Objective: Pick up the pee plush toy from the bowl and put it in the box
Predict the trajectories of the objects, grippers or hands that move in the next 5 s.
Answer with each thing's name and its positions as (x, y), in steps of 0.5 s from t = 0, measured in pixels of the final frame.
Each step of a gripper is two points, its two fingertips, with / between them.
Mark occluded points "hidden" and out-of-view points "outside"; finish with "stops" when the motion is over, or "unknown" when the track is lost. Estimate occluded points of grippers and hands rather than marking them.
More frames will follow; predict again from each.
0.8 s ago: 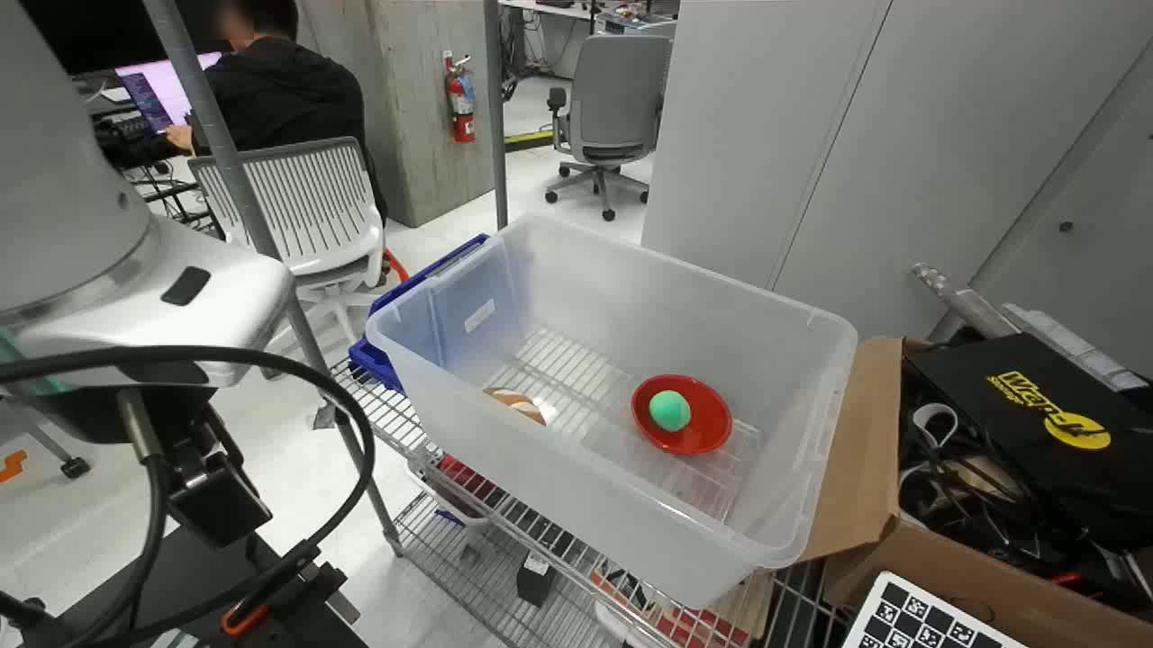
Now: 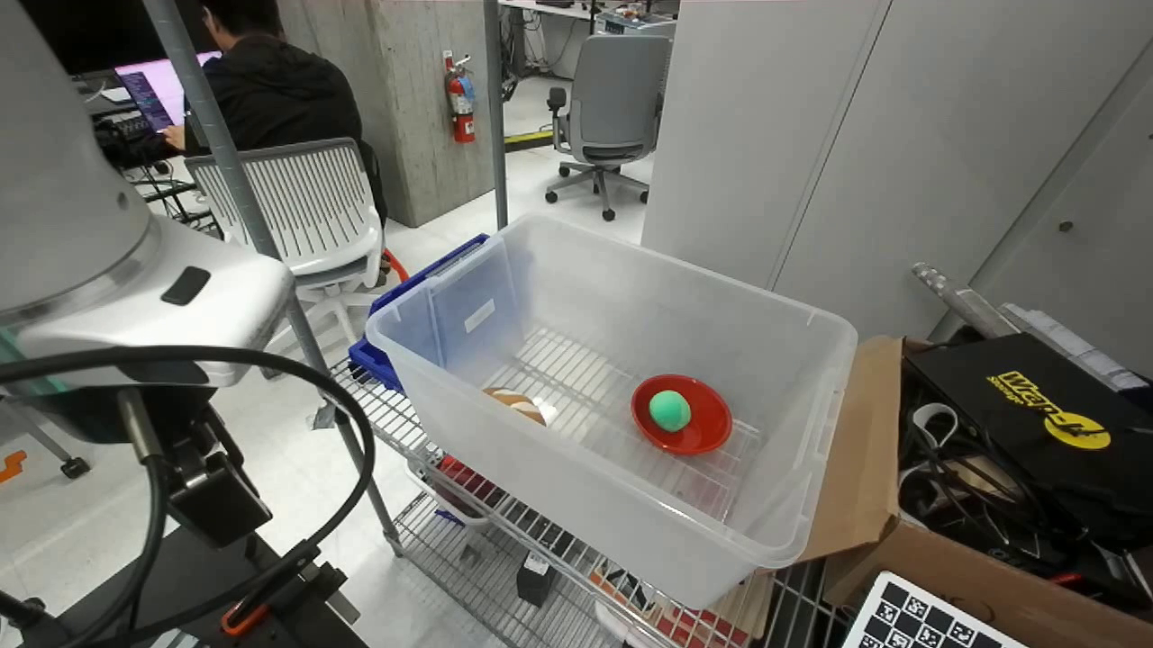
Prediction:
green pea plush toy: (670, 410) (670, 410) (670, 410) (670, 410) (670, 410) (670, 410) (670, 410) (671, 410) (668, 402) (655, 379) (614, 351)
black robot gripper: (227, 544)/(263, 504) (332, 436)/(360, 403) (483, 326)/(502, 297) (594, 310)/(605, 280) (674, 347)/(681, 315) (679, 391)/(684, 359) (674, 413)/(680, 380) (671, 423)/(677, 394) (670, 408)/(673, 391) (654, 380)/(659, 364) (612, 351)/(617, 337)

